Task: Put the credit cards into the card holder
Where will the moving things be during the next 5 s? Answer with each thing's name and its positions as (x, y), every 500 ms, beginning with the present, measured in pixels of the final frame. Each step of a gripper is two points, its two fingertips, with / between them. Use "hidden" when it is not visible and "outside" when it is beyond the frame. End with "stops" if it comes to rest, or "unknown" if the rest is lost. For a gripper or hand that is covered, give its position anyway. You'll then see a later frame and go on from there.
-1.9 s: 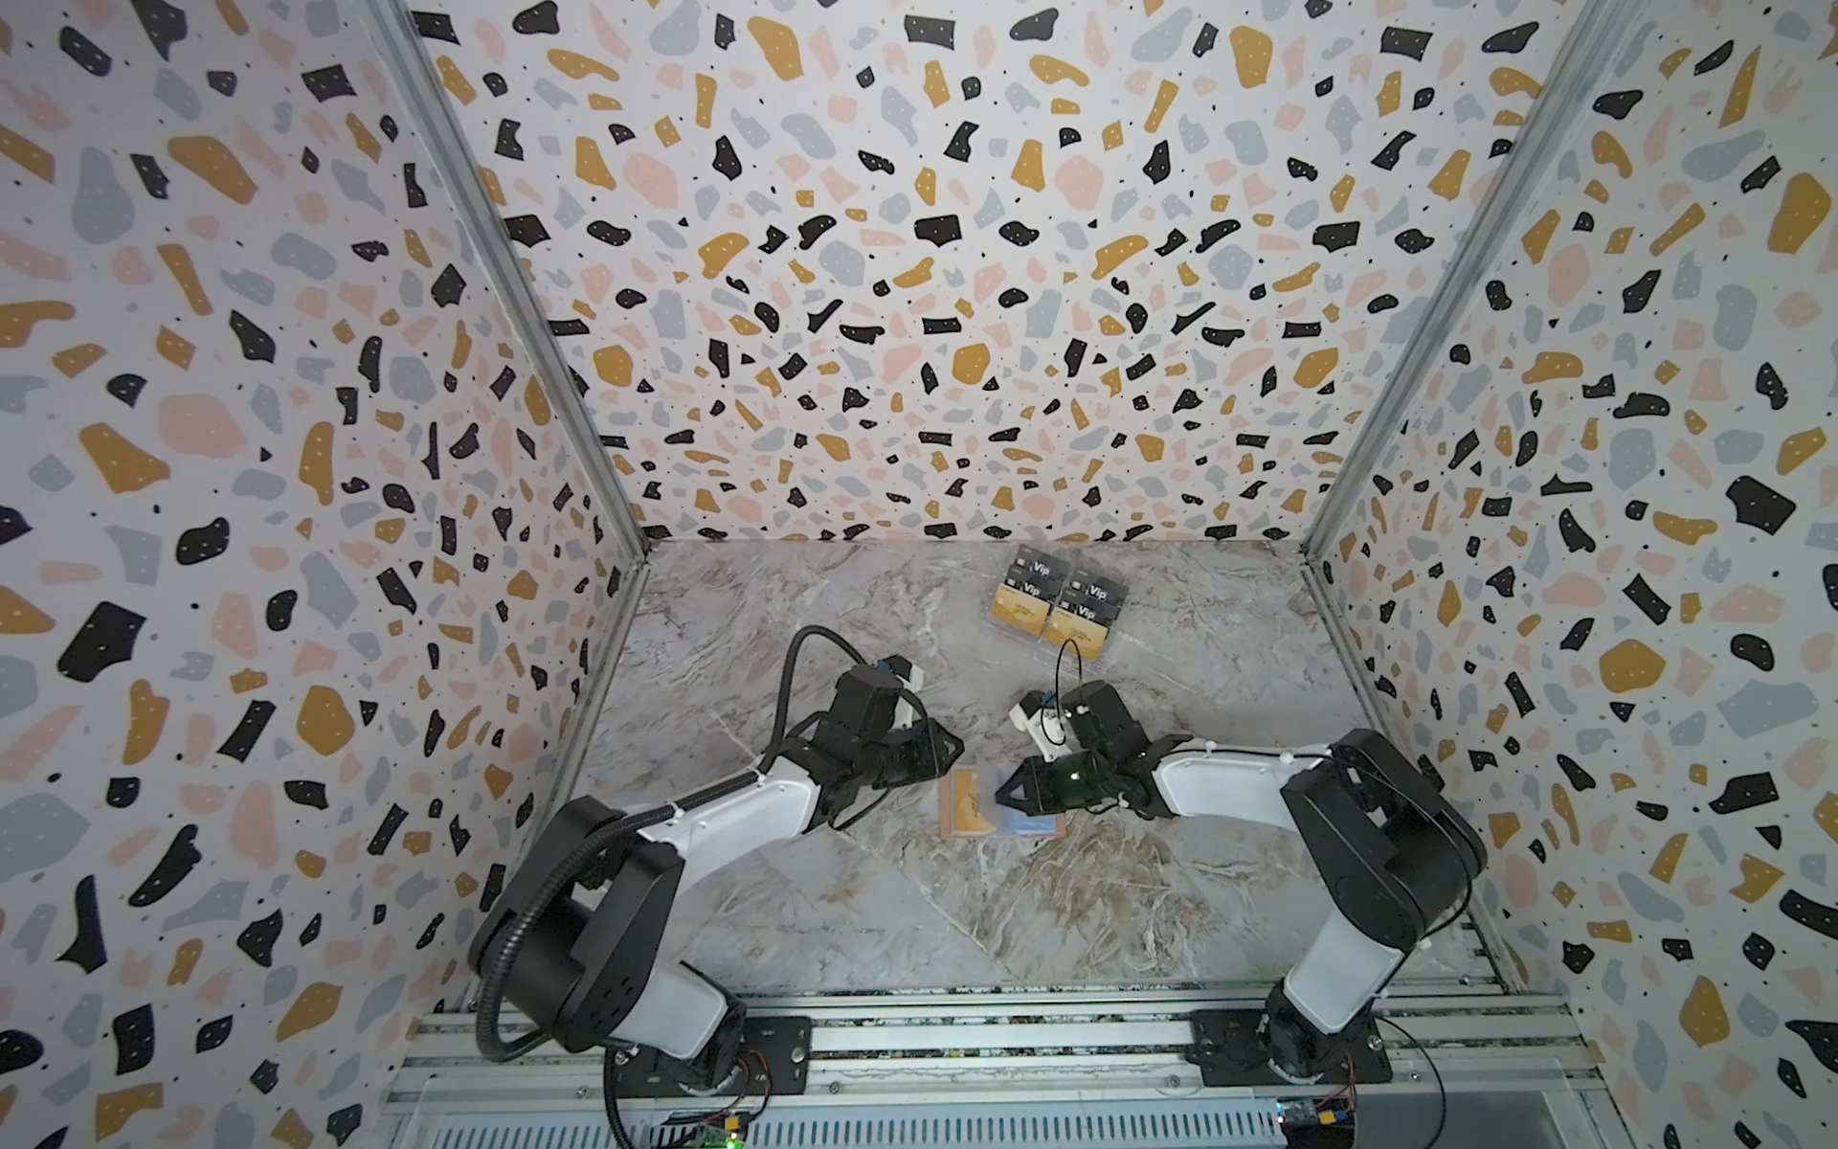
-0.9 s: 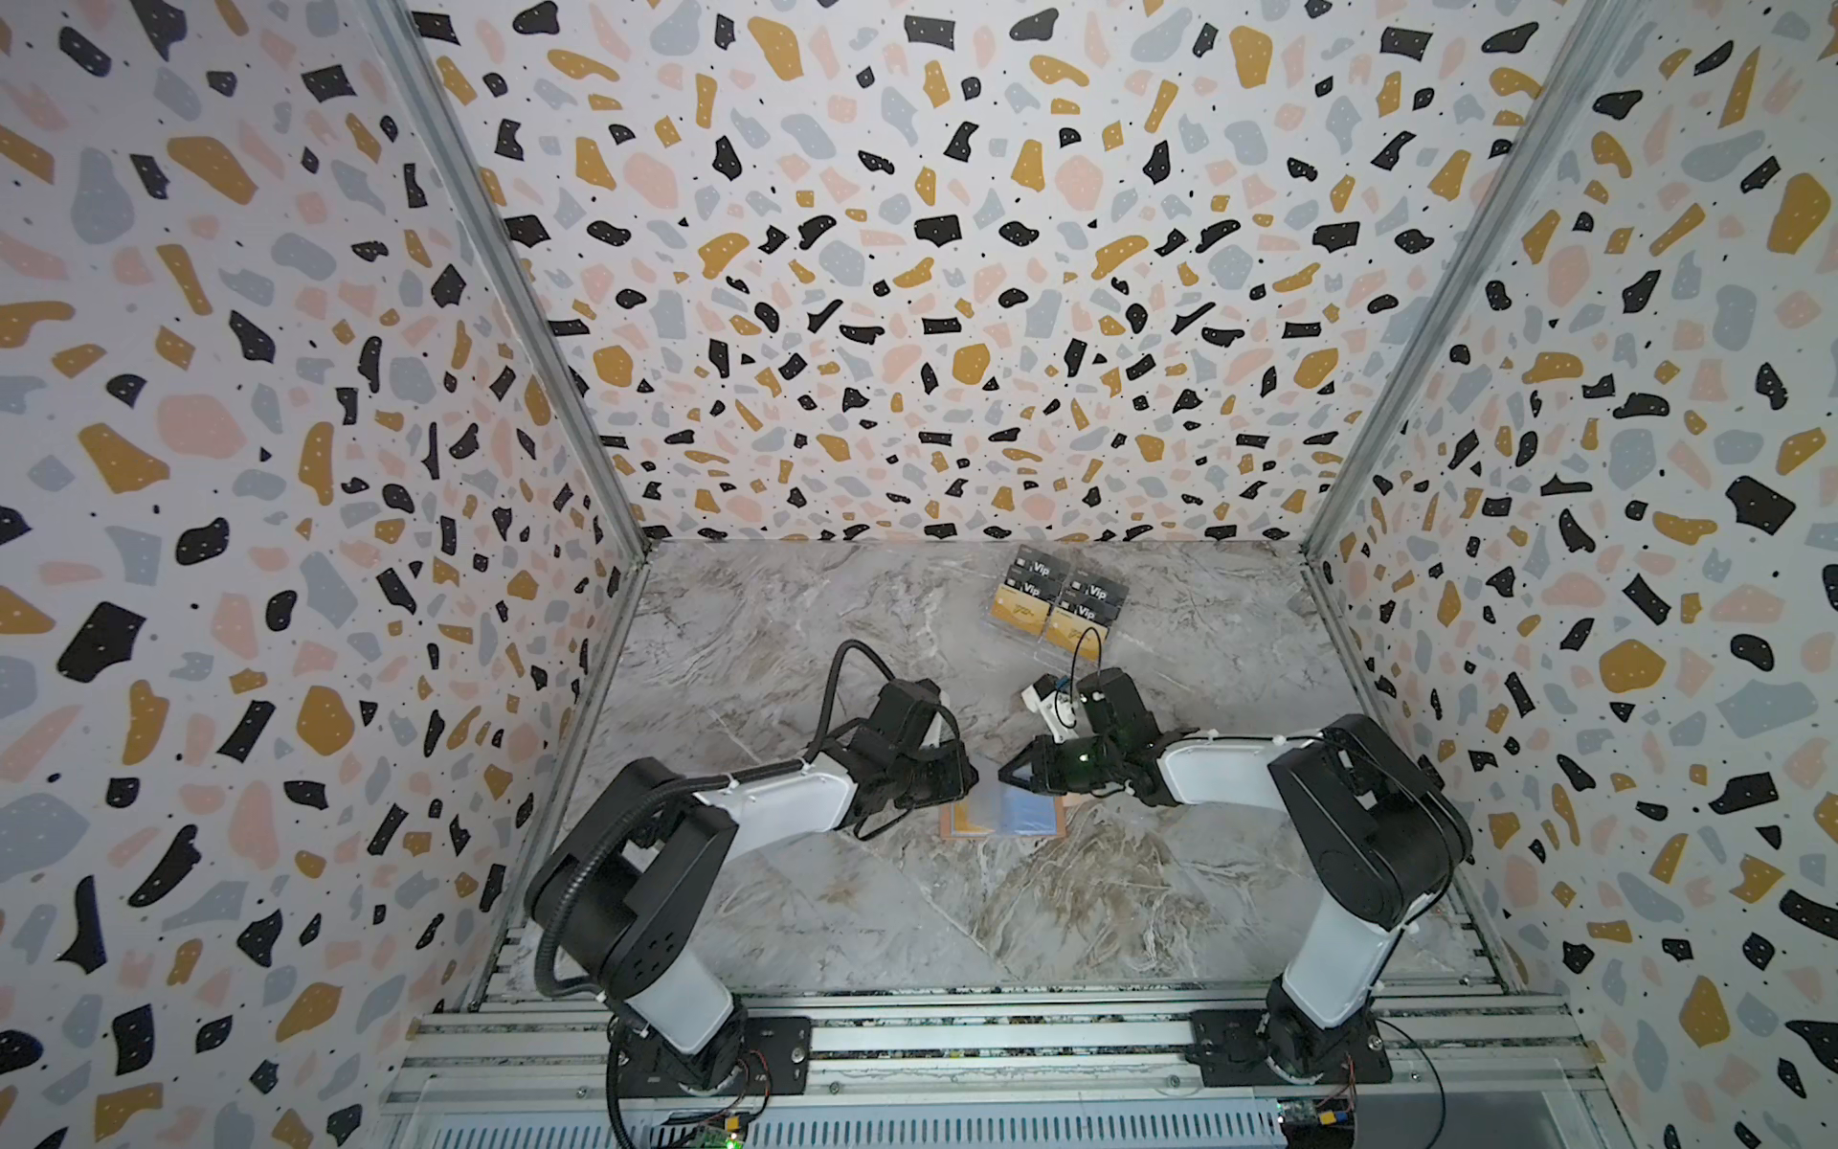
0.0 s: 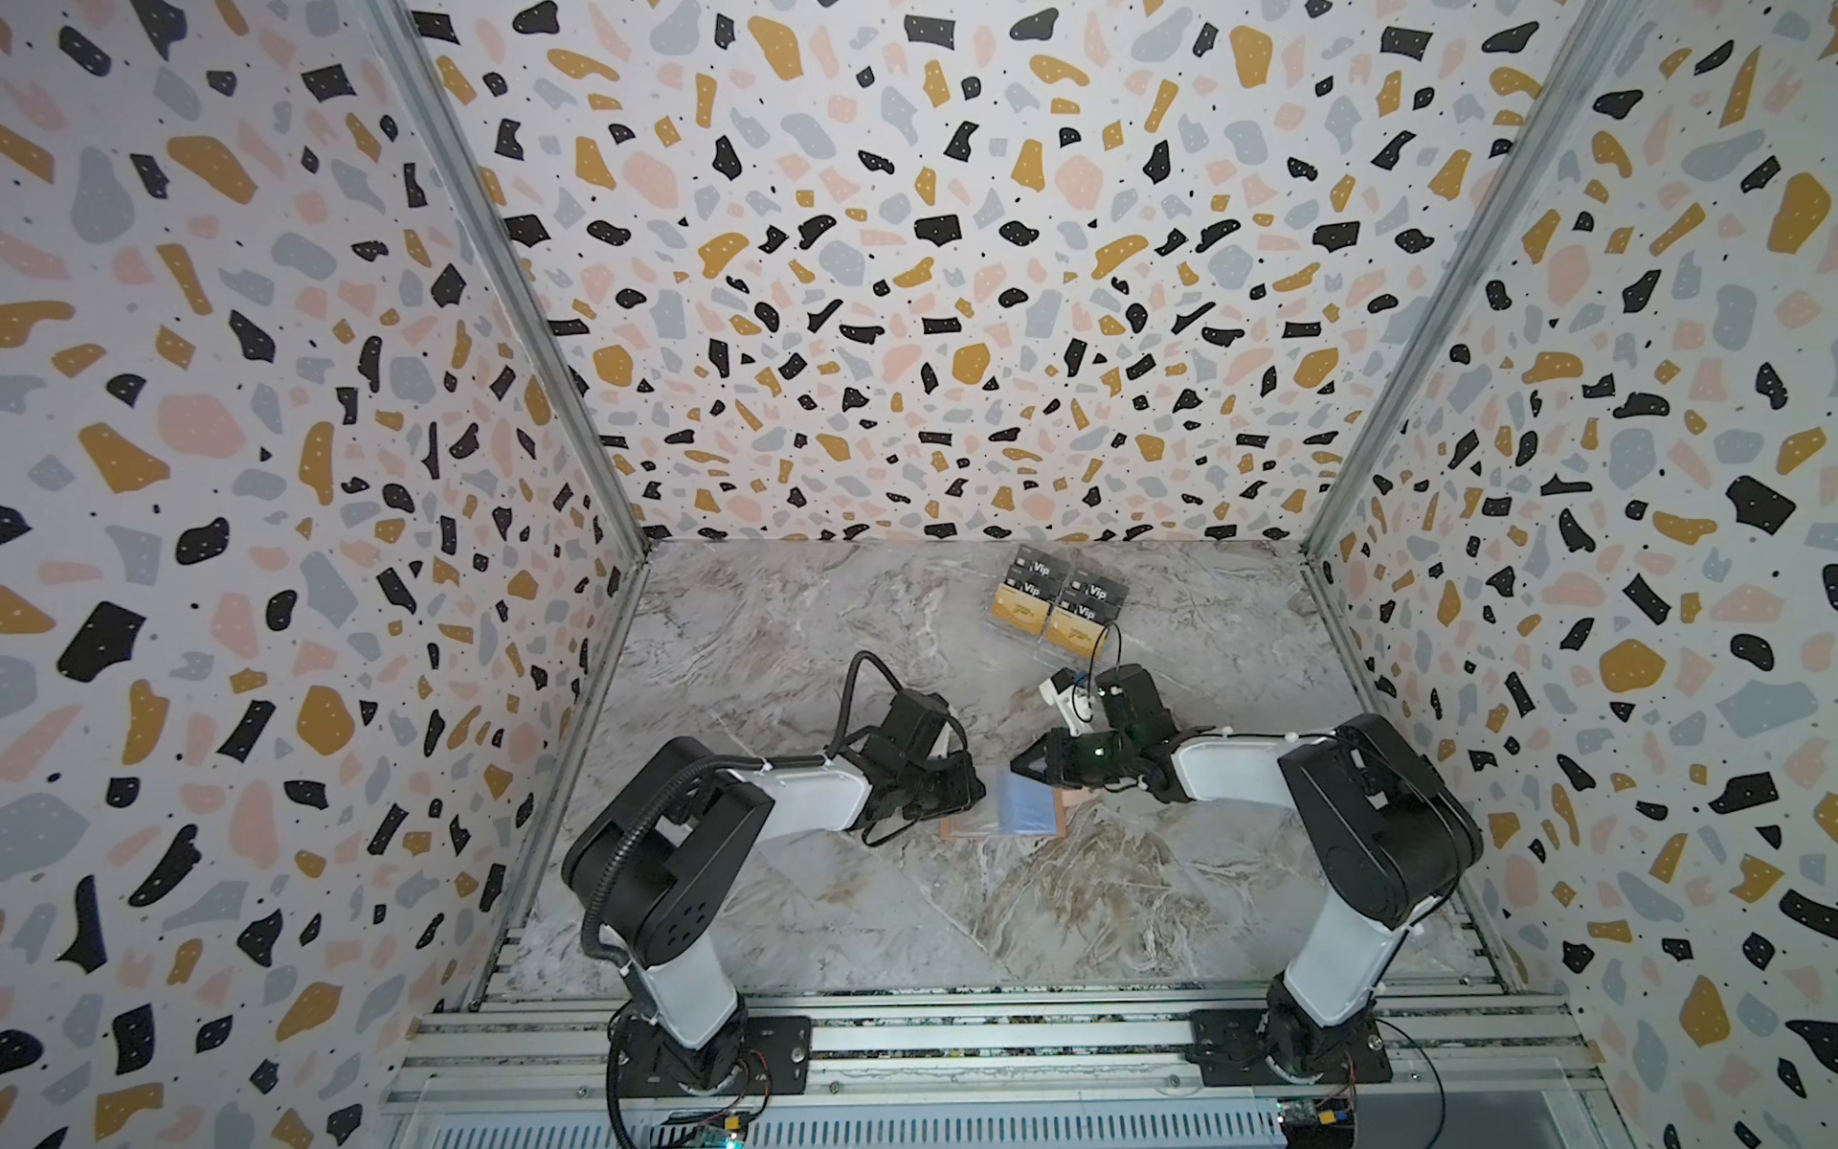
gold credit card: (1077, 632) (1077, 632) (1077, 632) (1077, 632) (1077, 632) (1077, 632) (1077, 628) (1077, 626) (1070, 619) (1057, 606) (1028, 747)
robot's left gripper: (979, 794)/(985, 793) (971, 789)/(980, 788) (957, 758)/(967, 757) (944, 773)/(953, 772) (944, 778)/(953, 776) (943, 778)/(953, 776) (942, 778)/(953, 776) (942, 782)/(952, 780) (942, 779)/(952, 777) (934, 772)/(945, 771) (931, 790)/(940, 789)
robot's right gripper: (1010, 767)/(1016, 769) (1034, 671)/(1047, 671) (1018, 592)/(1036, 586) (1049, 606)/(1064, 601) (1061, 614)/(1078, 608) (1060, 616)/(1073, 611) (1058, 621)/(1067, 616) (1062, 619)/(1064, 618) (1062, 613)/(1063, 612) (1051, 584)/(1052, 584) (1027, 728)/(1027, 728)

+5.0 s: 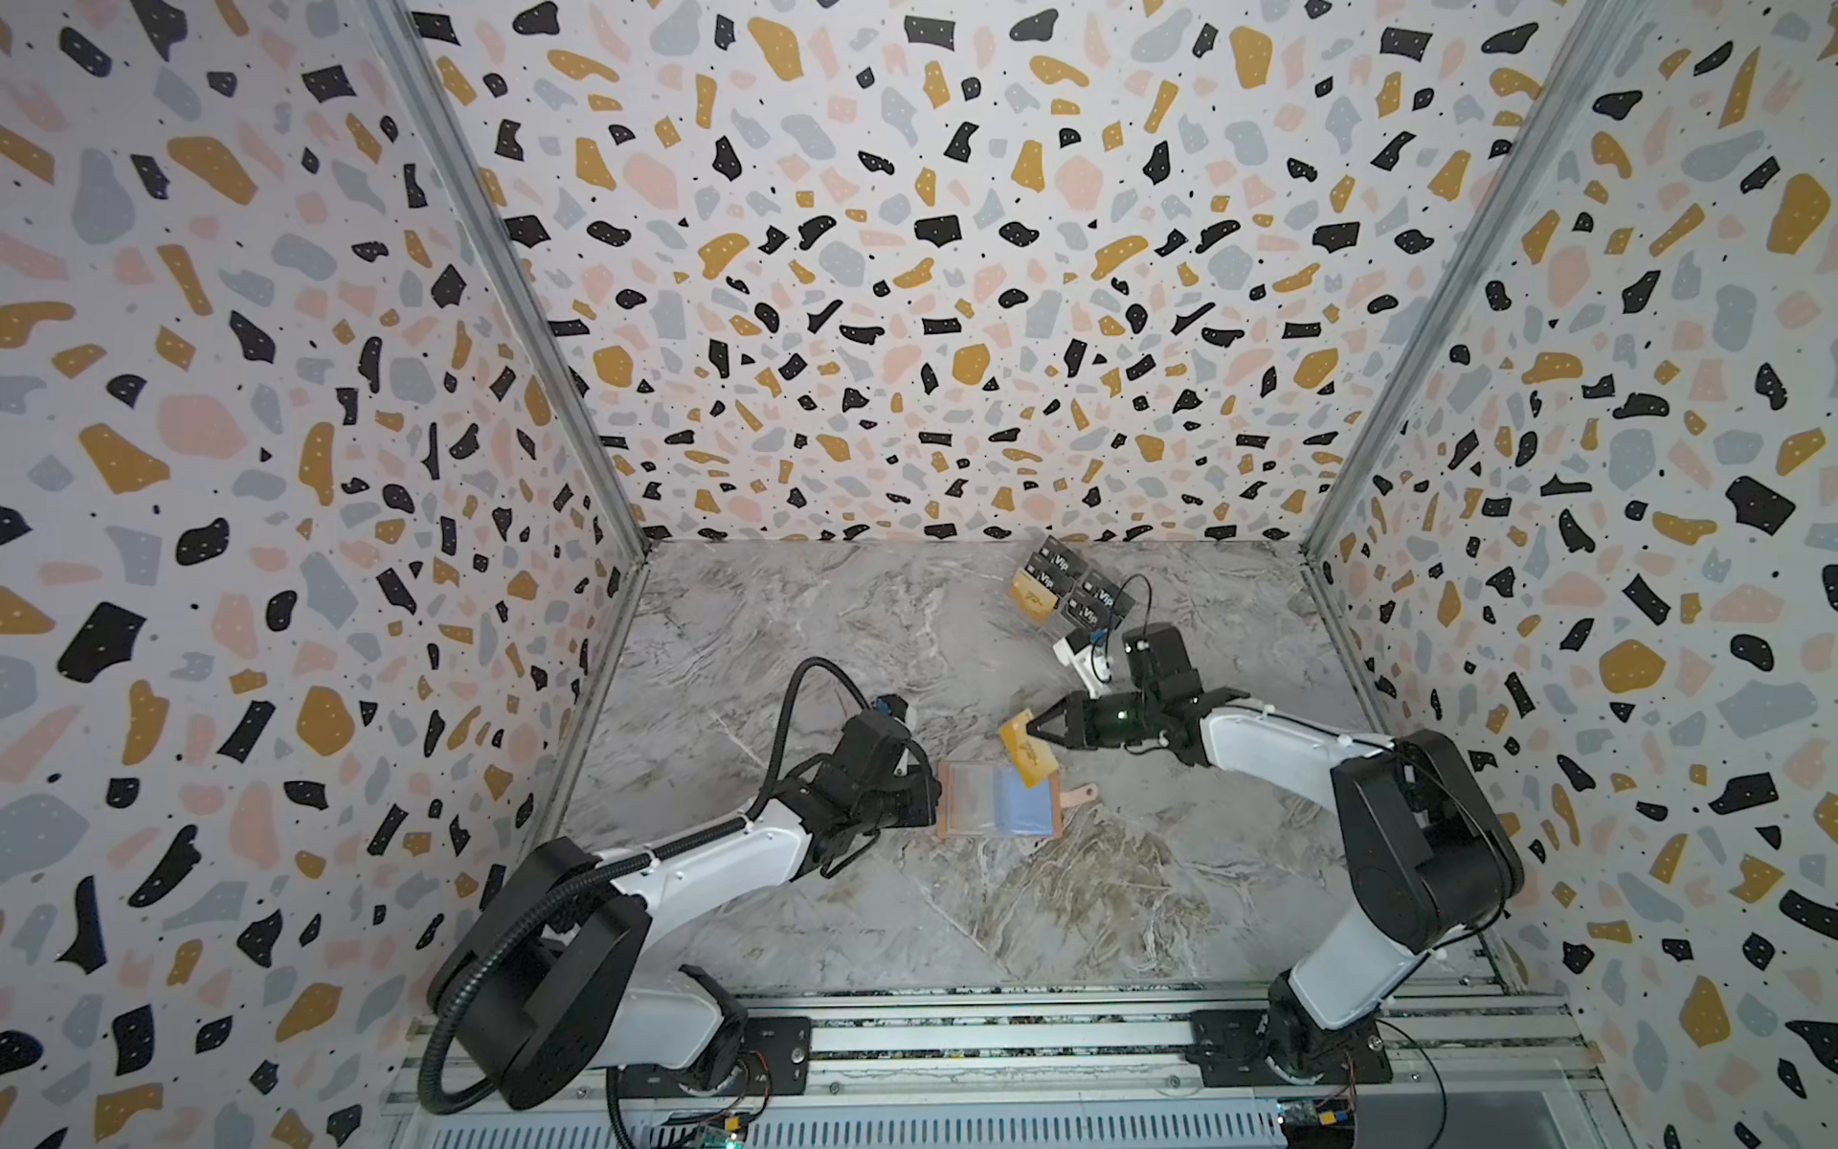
gold credit card: (1028, 747) (1020, 770) (1013, 788) (1014, 792) (1015, 794) (1011, 796) (1006, 796) stops
robot's left gripper: (931, 790)/(940, 789) (948, 799)/(953, 799) (977, 780)/(981, 780) (976, 790)/(976, 790) (969, 795)/(969, 795) stops
robot's right gripper: (1027, 728)/(1027, 728) (1003, 788)/(1003, 788) (1018, 770)/(1019, 770) (1022, 773)/(1023, 774) (1023, 778)/(1024, 778) (1016, 778)/(1016, 778) (1012, 779)/(1012, 780) (1006, 778)/(1006, 778) stops

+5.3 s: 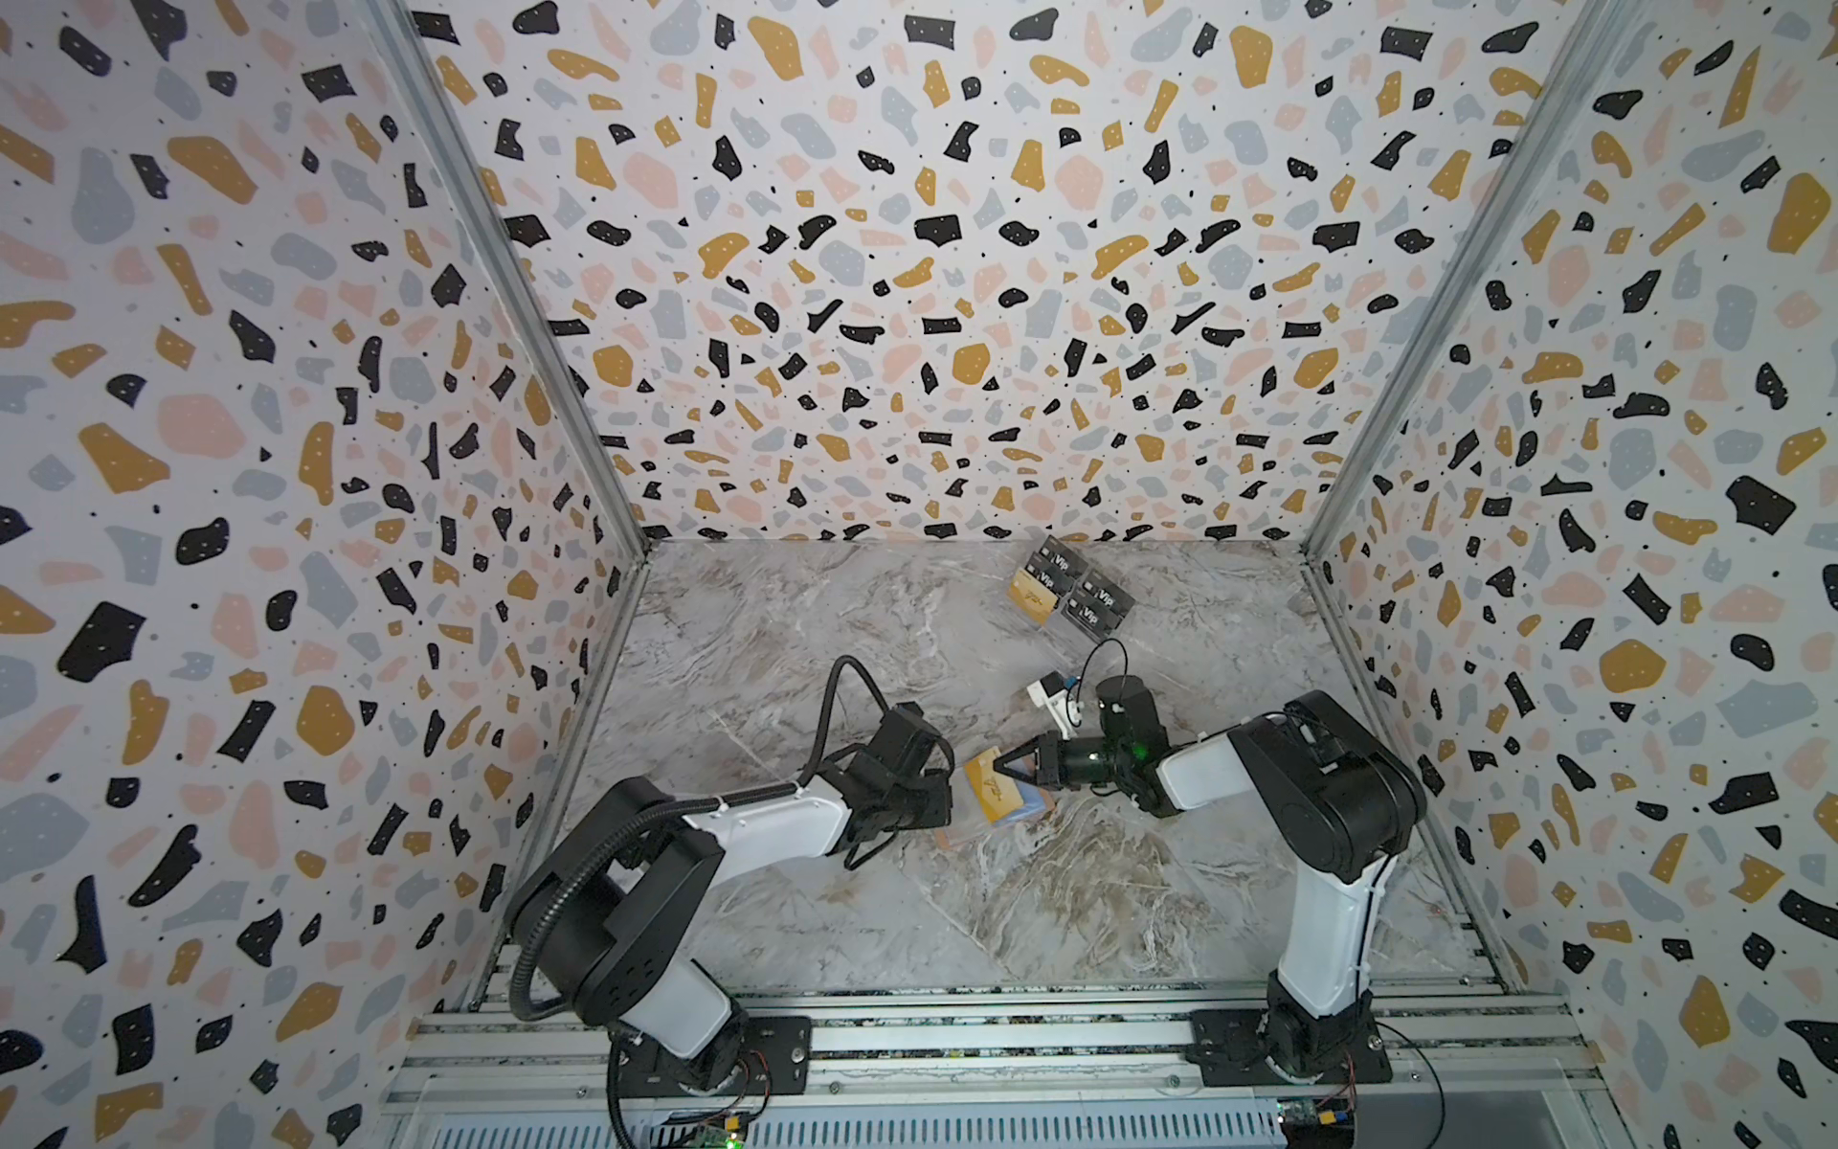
gold credit card: (994, 784) (994, 784) (996, 794) (997, 800) (994, 803) (989, 806) (979, 814) stops
robot's right gripper: (994, 766)/(995, 766) (998, 767)/(998, 767) (997, 779)/(997, 779) (1002, 784)/(1002, 784) (998, 787)/(998, 787) (993, 787)/(993, 788) (982, 792)/(982, 793) (961, 787)/(982, 793) (961, 799)/(995, 798) (961, 807)/(999, 805) (957, 814)/(999, 816)

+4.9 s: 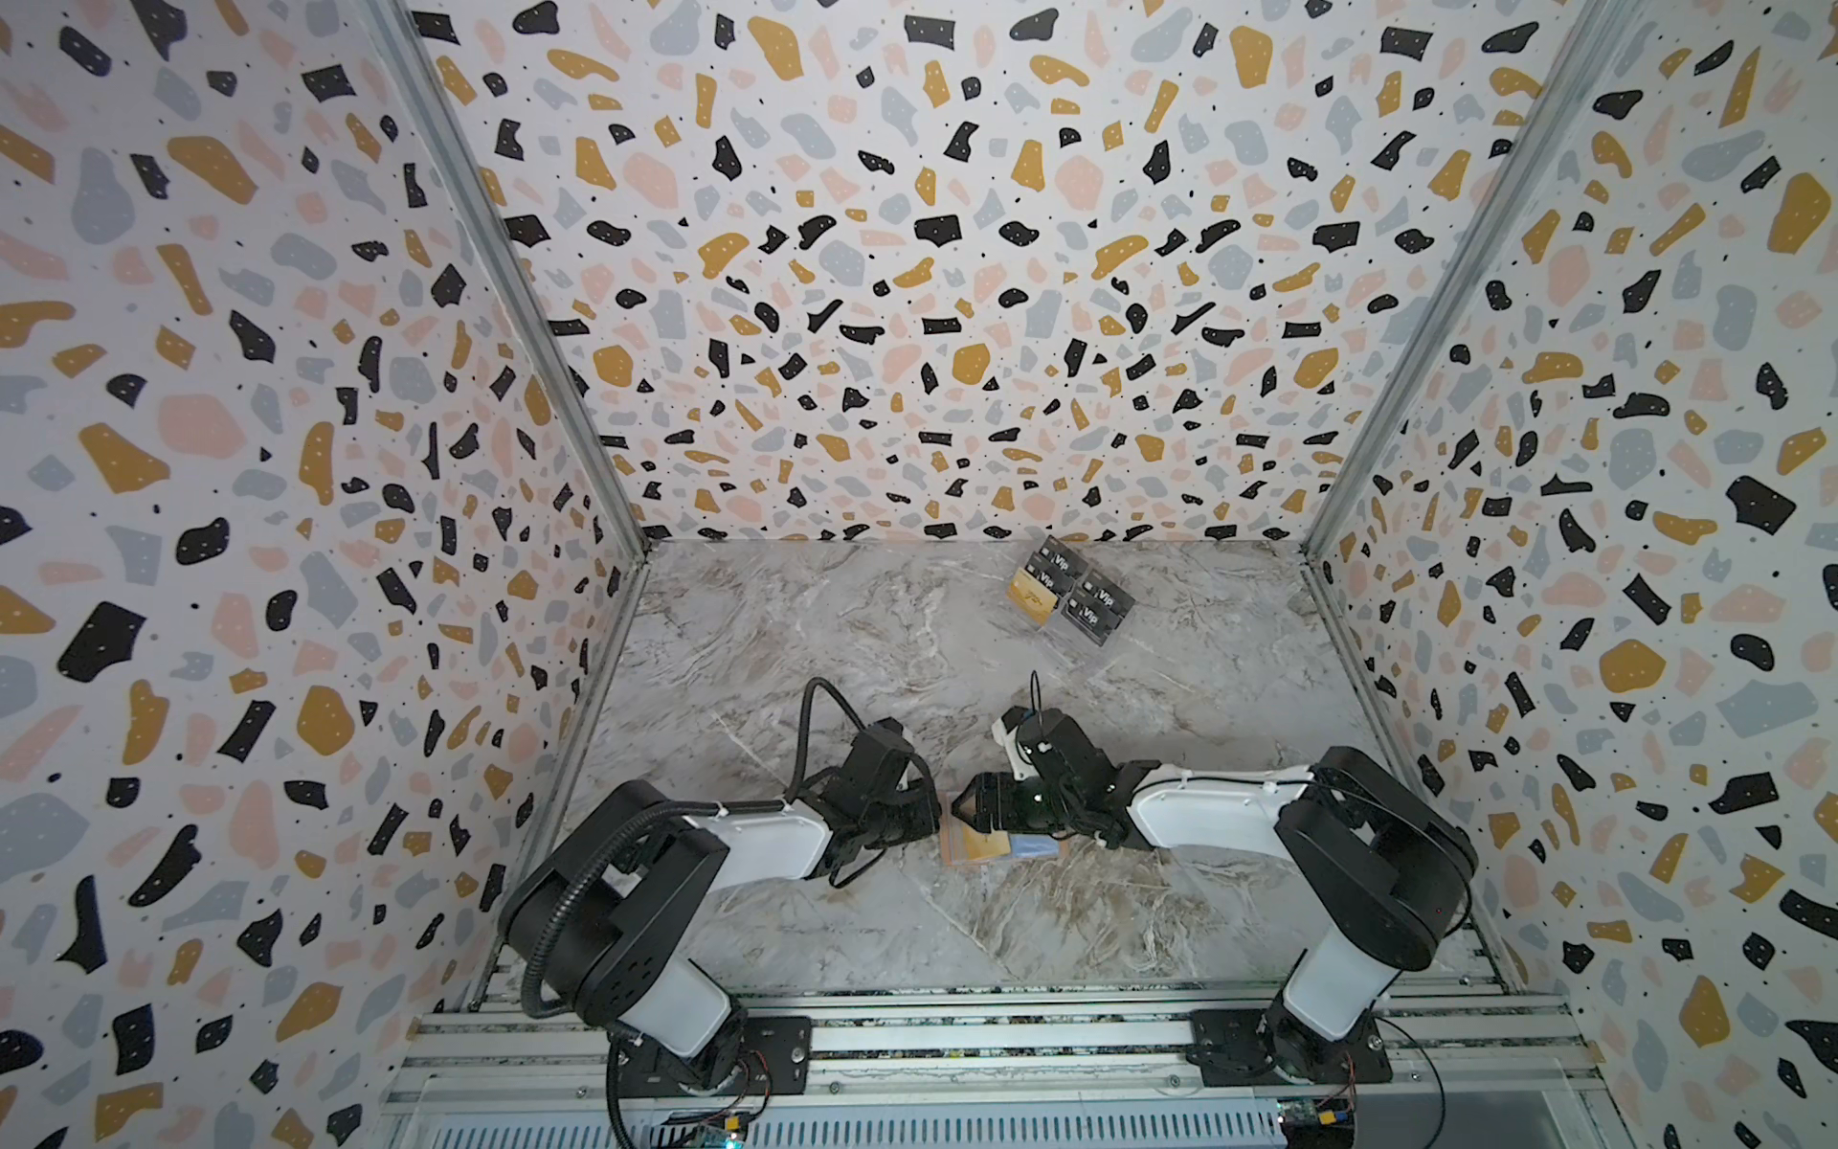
robot's left gripper: (938, 811)/(941, 811) (940, 813)/(943, 812) (938, 815)/(941, 814) (936, 818)/(938, 817) (920, 821)/(940, 817) (939, 834)/(966, 829) (958, 828)/(980, 820) (970, 831)/(979, 828) (933, 804)/(940, 803) (948, 805)/(973, 805) (999, 810)/(1035, 812)
robot's right gripper: (953, 809)/(993, 812) (968, 821)/(1011, 821) (955, 826)/(998, 827) (944, 836)/(988, 836) (957, 828)/(994, 830) (986, 833)/(1003, 834) (988, 835)/(1002, 835) (984, 838)/(998, 840) (992, 804)/(1013, 803) (1035, 806)/(1056, 808) (1044, 811)/(1065, 814)

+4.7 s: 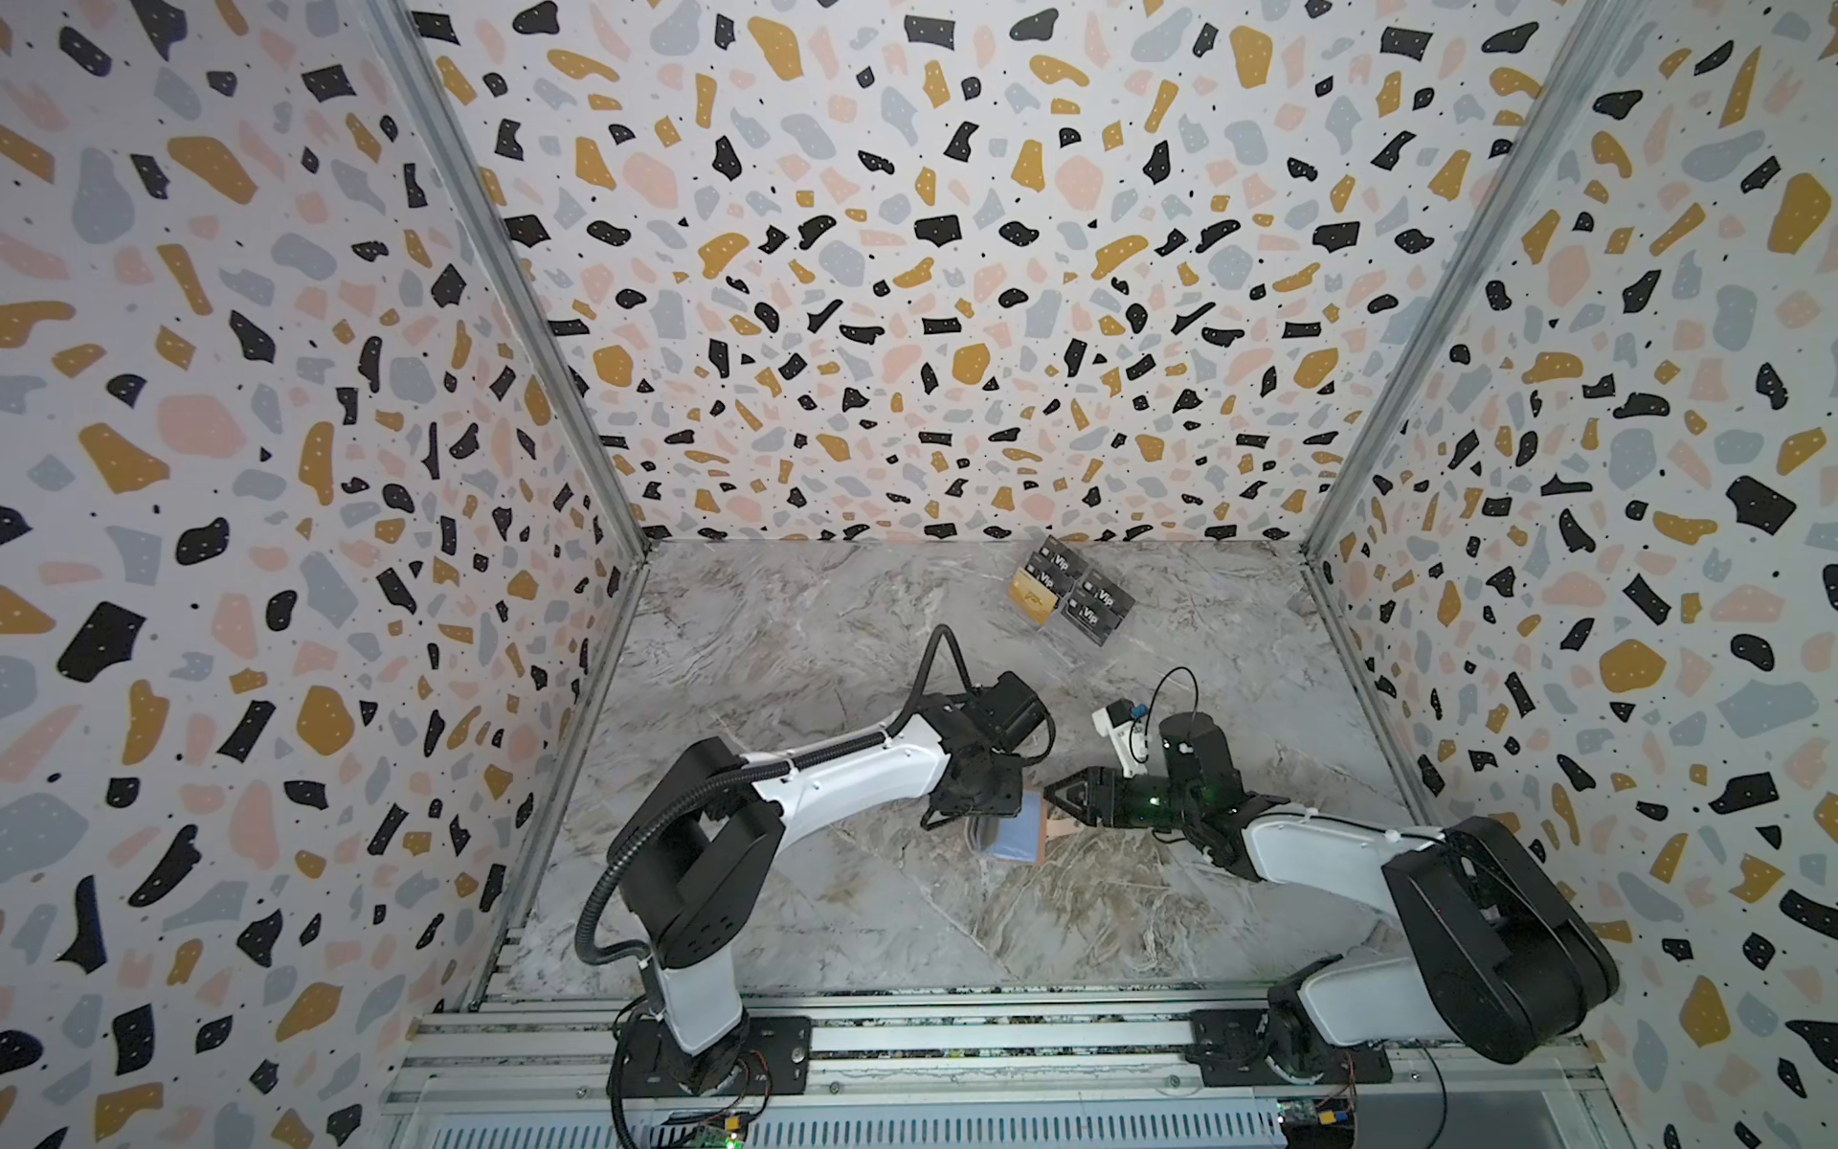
tan card holder wallet: (1005, 824) (1022, 830) (1037, 833) stops
robot's left gripper: (974, 800)/(1007, 801) (1016, 812)/(1054, 813) (1038, 834)/(1074, 835) (1039, 822)/(1069, 820) (1007, 822)/(1021, 822) (1032, 833)/(1042, 833) (1037, 832)/(1047, 833) (1004, 827)/(1023, 826) stops
robot's right gripper: (1045, 793)/(1066, 795) (1049, 814)/(1069, 818) (1071, 795)/(1094, 800) (1075, 802)/(1096, 805) (1055, 795)/(1076, 796) (1052, 802)/(1064, 803) (1055, 834)/(1060, 834) (1055, 832)/(1060, 832) (1061, 810)/(1074, 811) (1079, 797)/(1096, 797) (1092, 805)/(1108, 806)

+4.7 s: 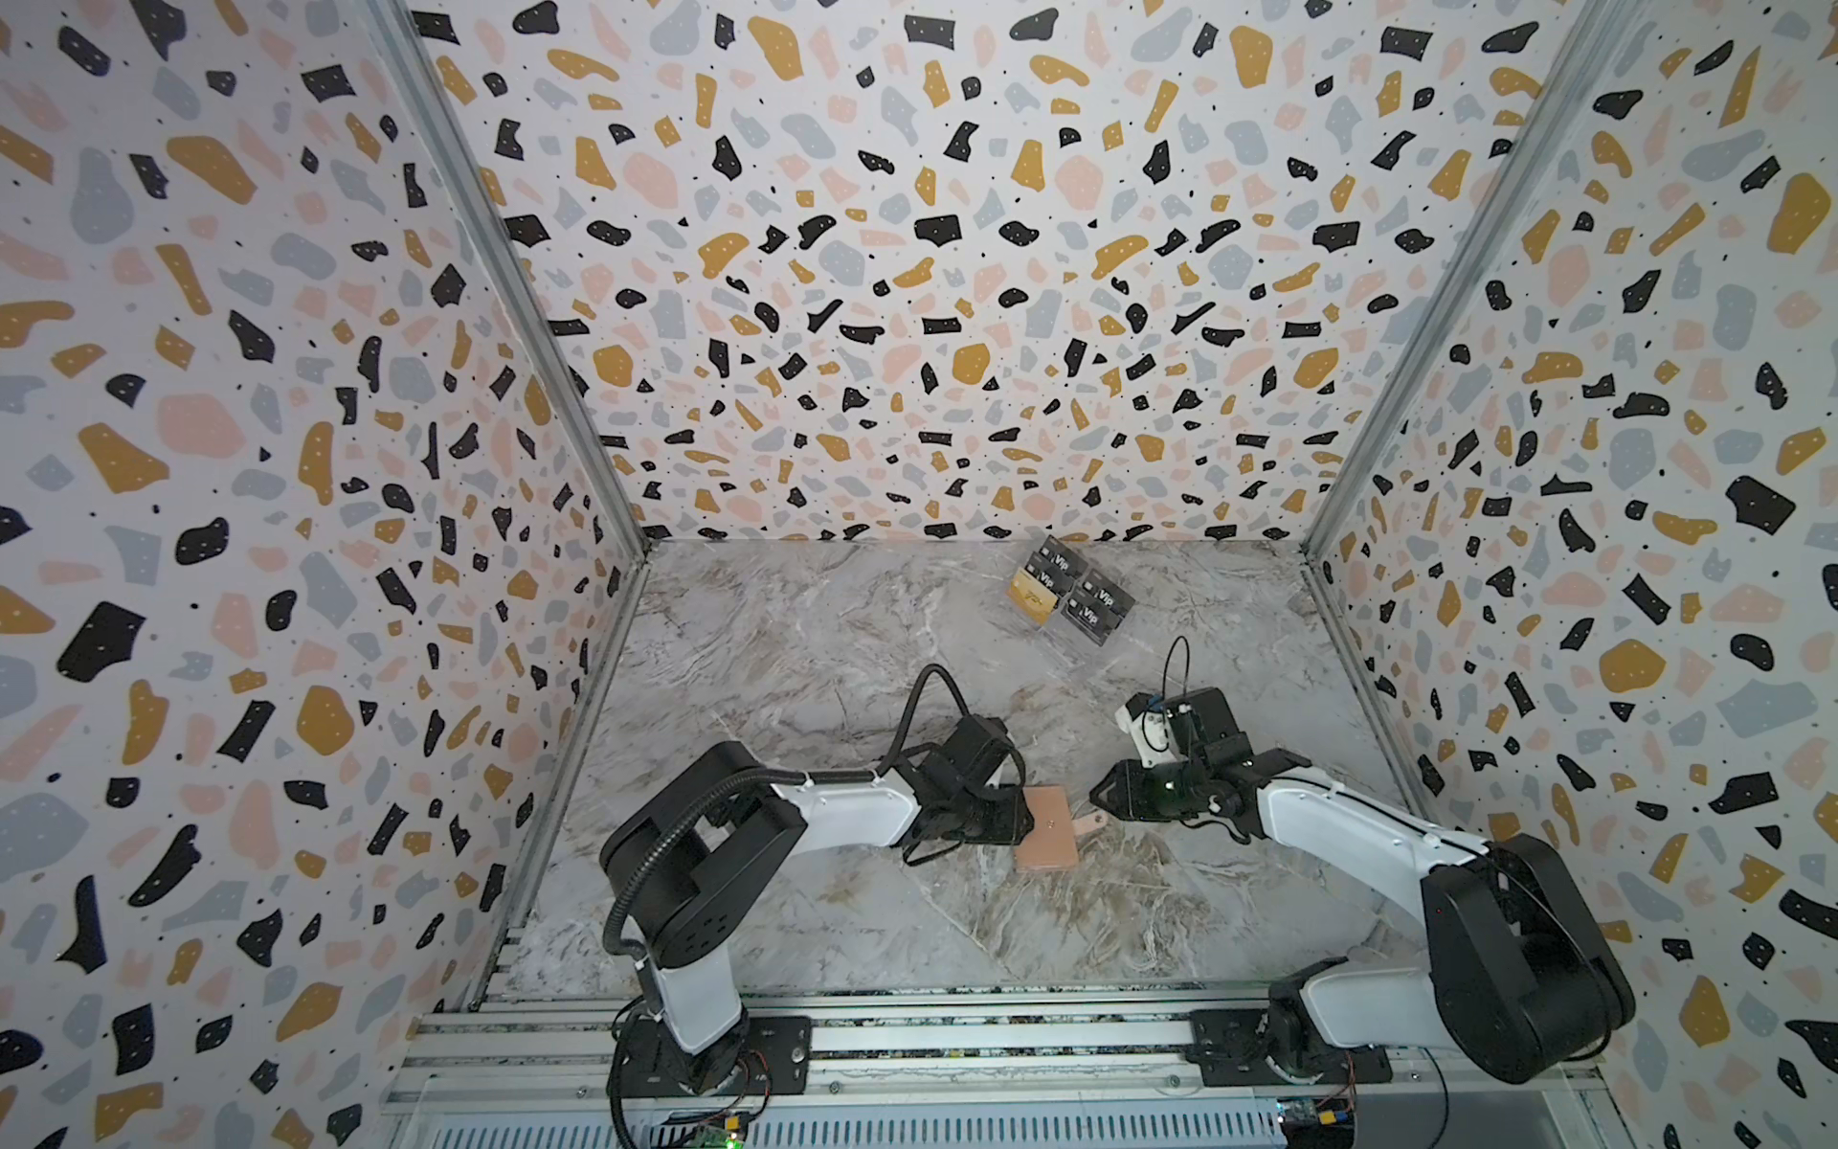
robot's right gripper: (1090, 798)/(1106, 799) (1093, 814)/(1106, 815) (1099, 815)/(1101, 815) (1082, 810)/(1082, 810) (1058, 819)/(1058, 818) (1050, 817)/(1051, 817) stops

